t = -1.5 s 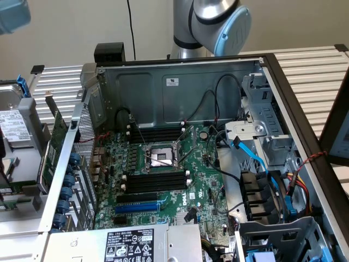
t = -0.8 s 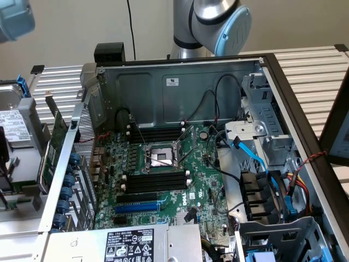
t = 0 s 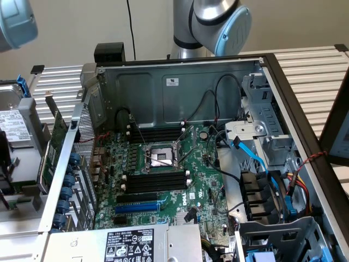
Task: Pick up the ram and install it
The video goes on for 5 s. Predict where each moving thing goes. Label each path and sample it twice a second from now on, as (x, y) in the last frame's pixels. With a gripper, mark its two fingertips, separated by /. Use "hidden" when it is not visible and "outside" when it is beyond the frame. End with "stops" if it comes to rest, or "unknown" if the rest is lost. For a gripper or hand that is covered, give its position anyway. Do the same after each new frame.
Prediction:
green RAM stick: (7, 204) (6, 201) (6, 198) (5, 196) (5, 193) (4, 186) (3, 177) (2, 166) (2, 158) (2, 149) (3, 140)
black two-finger gripper: (9, 208)/(12, 194) (7, 204)/(10, 193) (6, 201)/(8, 192) (4, 197)/(6, 190) (2, 193)/(4, 189) outside outside outside outside outside outside

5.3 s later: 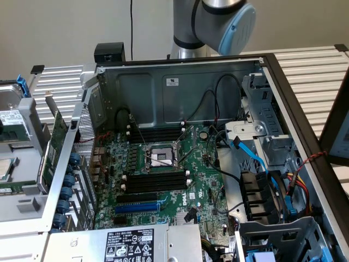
green RAM stick: (3, 134) (4, 124) (5, 114) (7, 105) (13, 98) (25, 96) (38, 94) (52, 93) (65, 91) (80, 90) (95, 89)
black two-finger gripper: (0, 134)/(1, 131) (3, 125)/(4, 122) (6, 116)/(8, 113) (11, 106)/(13, 103) (21, 99)/(22, 96) (33, 96)/(35, 93) (47, 95)/(49, 91) (62, 93)/(63, 90) (76, 92)/(77, 89) (91, 91)/(92, 87) (106, 90)/(107, 86)

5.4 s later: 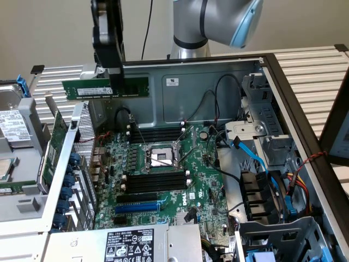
green RAM stick: (106, 88) (119, 87) (128, 85) (134, 82) (137, 79) (141, 76) (143, 80) (146, 83) (148, 87) (151, 90) (152, 94)
black two-finger gripper: (118, 89)/(118, 86) (130, 88)/(131, 84) (139, 85)/(139, 82) (145, 82)/(146, 79) (148, 80)/(149, 76) (151, 77)/(152, 74) (154, 80)/(154, 77) (156, 84)/(156, 81) (158, 87)/(159, 84) (161, 91)/(161, 88) (162, 95)/(162, 92)

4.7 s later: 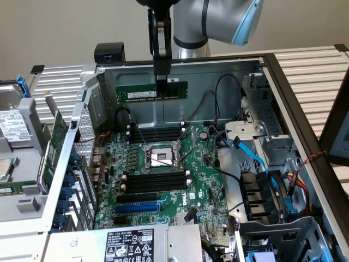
green RAM stick: (152, 92) (152, 96) (153, 100) (153, 104) (152, 107) (152, 110) (152, 114) (152, 118) (152, 122) (152, 126) (152, 131)
black two-finger gripper: (162, 92)/(162, 89) (162, 97)/(162, 93) (162, 101)/(162, 98) (162, 104)/(162, 101) (162, 107)/(162, 104) (162, 110)/(162, 107) (161, 114)/(161, 111) (161, 118)/(161, 115) (161, 122)/(161, 119) (161, 126)/(161, 123) (160, 131)/(160, 128)

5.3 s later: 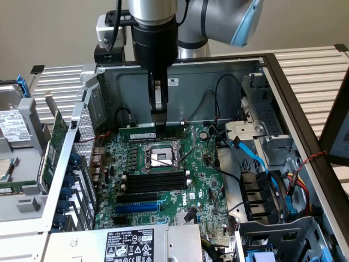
green RAM stick: (152, 134) (152, 138) (152, 143) (153, 147) (153, 151) (153, 155) (153, 160) (154, 163) (154, 166) (154, 168) (154, 169)
black two-finger gripper: (160, 134)/(160, 130) (161, 138)/(161, 135) (161, 143)/(161, 140) (161, 148)/(161, 144) (161, 152)/(161, 148) (162, 156)/(162, 152) (162, 160)/(162, 157) (162, 164)/(162, 161) (162, 166)/(162, 163) (162, 168)/(162, 165) (163, 170)/(163, 167)

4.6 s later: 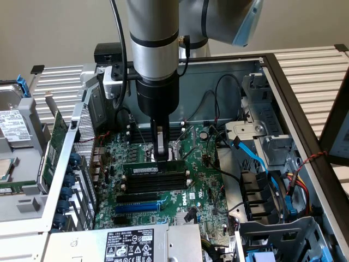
green RAM stick: (154, 168) (154, 170) (154, 171) (155, 171) (155, 172) (155, 173) stops
black two-finger gripper: (162, 169)/(162, 165) (163, 170)/(163, 167) (163, 172)/(163, 168) (163, 172)/(163, 169) (164, 172)/(164, 169) (164, 174)/(164, 170) stops

